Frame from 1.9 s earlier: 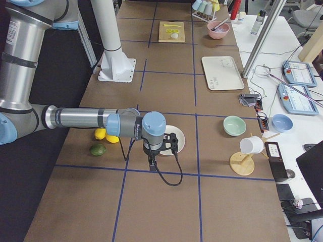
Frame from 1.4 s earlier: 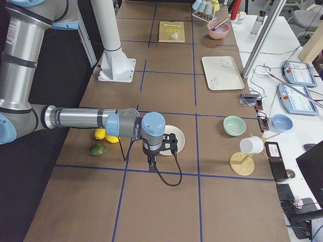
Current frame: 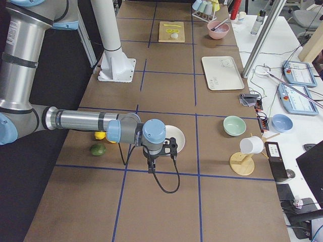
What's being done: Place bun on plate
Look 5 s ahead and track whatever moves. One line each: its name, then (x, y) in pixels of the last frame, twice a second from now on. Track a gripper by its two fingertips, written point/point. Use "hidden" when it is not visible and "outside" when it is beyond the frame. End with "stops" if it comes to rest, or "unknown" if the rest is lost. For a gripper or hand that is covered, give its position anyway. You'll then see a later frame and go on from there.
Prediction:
round cream plate: (170, 140) (170, 140) (170, 140) (170, 140) (170, 140) (169, 138) (168, 136) (168, 128) (170, 106) (172, 85) (174, 69)
robot's right gripper: (151, 151)/(151, 169) (160, 155)/(159, 172) (163, 153)/(162, 168) (165, 150)/(165, 165) (168, 147)/(168, 161) (168, 148)/(167, 161) (167, 152)/(167, 155) (169, 140)/(169, 141) (177, 101)/(177, 101) (172, 78)/(172, 79) (171, 76)/(170, 77)

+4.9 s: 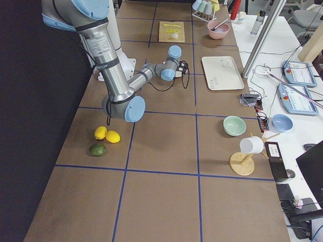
robot's left gripper: outside outside outside outside outside (178, 6)/(174, 9) (180, 18)/(175, 21) (178, 25)/(173, 29) (177, 29)/(172, 34) (177, 32)/(172, 36) (176, 34)/(171, 38)
robot's right gripper: (171, 76)/(171, 77) (170, 77)/(170, 77) (170, 77)/(170, 79) (174, 71)/(170, 80) (186, 69)/(180, 80) (184, 92)/(180, 105) (177, 107)/(174, 121) (176, 109)/(173, 123) stops

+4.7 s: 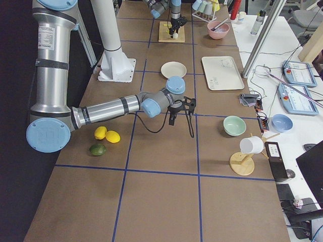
small white bun: (175, 36) (174, 36) (174, 35) (173, 40) (170, 51) (168, 65) (169, 67) (171, 69) stops
robot's left gripper: (177, 33)/(172, 37) (175, 35)/(171, 38) (174, 36)/(172, 38) (175, 36)/(174, 37) (168, 53)/(168, 53) (167, 67)/(167, 68) (171, 70)/(171, 71) (172, 71)/(172, 72) (172, 70)/(172, 73) (173, 67)/(172, 73) (174, 57)/(172, 63)

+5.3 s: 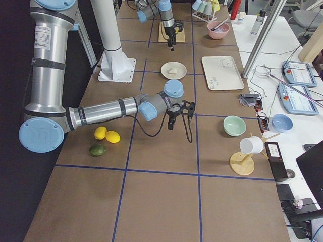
robot's left gripper: (175, 45)/(173, 51) (179, 23)/(176, 28) (185, 4)/(181, 9) outside outside outside outside stops
robot's right gripper: (175, 114)/(172, 128) (174, 121)/(172, 136) (166, 133)/(164, 149) (157, 142)/(156, 158) (154, 143)/(154, 160) (151, 141)/(153, 157) (150, 148)/(153, 165) (151, 149)/(154, 166) (152, 149)/(154, 167) (155, 151)/(157, 169) (157, 151)/(159, 169)

